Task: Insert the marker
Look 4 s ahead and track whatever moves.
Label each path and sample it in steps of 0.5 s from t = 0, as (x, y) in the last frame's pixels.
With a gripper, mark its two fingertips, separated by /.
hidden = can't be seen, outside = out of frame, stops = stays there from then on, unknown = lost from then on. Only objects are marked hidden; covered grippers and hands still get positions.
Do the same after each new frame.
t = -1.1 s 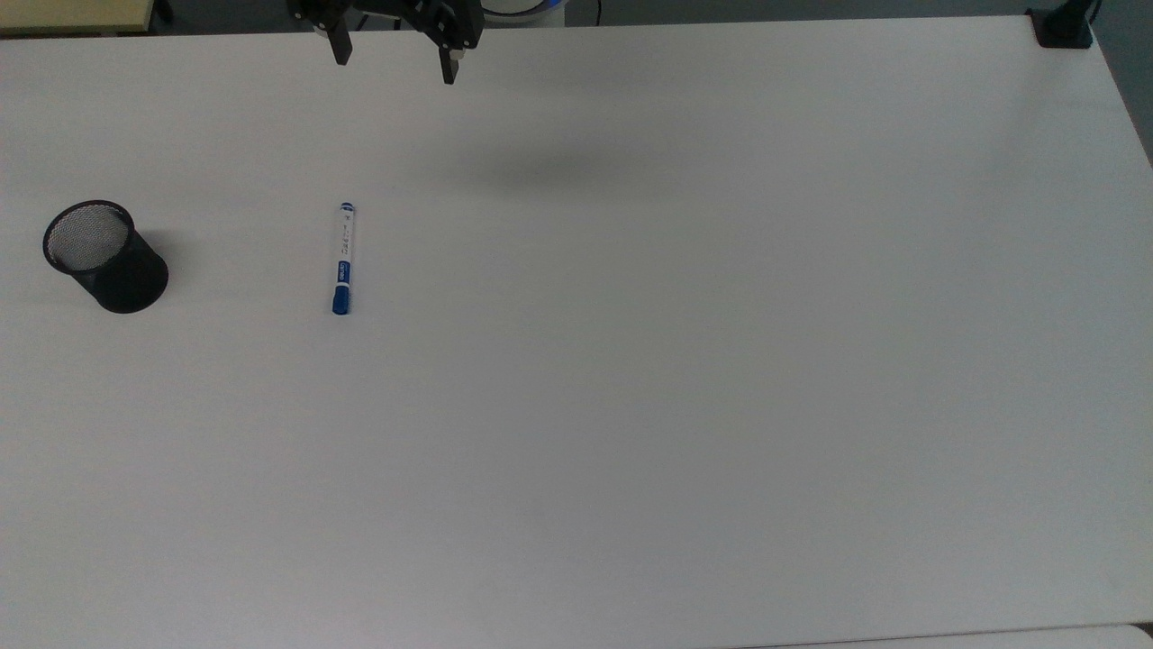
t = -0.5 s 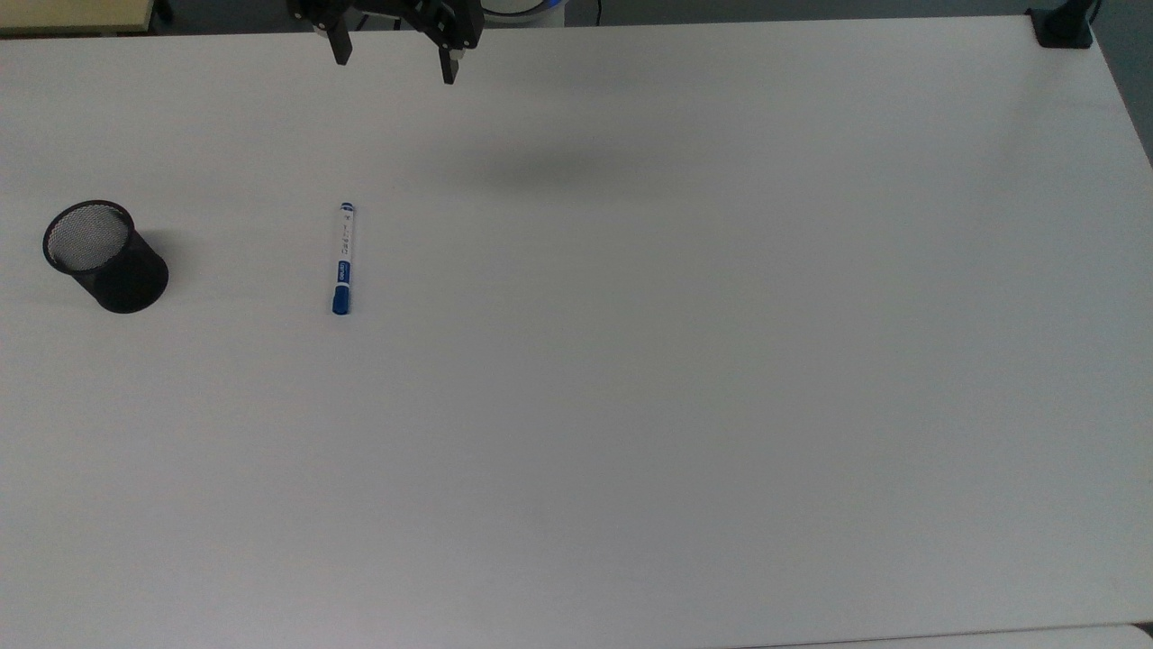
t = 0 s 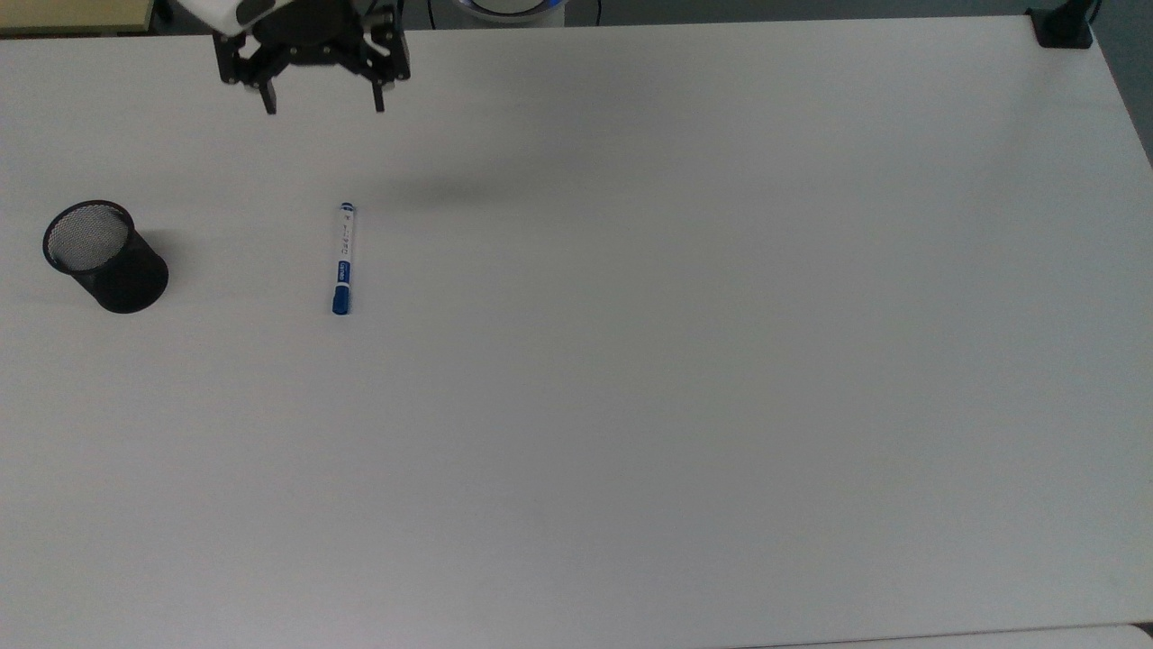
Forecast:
blue and white marker: (344, 260) (344, 260) (347, 261) (275, 251) (70, 220) (38, 240) (92, 252) stops
gripper: (278, 110)/(376, 109) (262, 238)/(343, 249) (314, 304)/(358, 316) (248, 288)/(262, 295) outside outside outside/(30, 264) (4, 155)/(81, 201) (303, 87)/(393, 121)

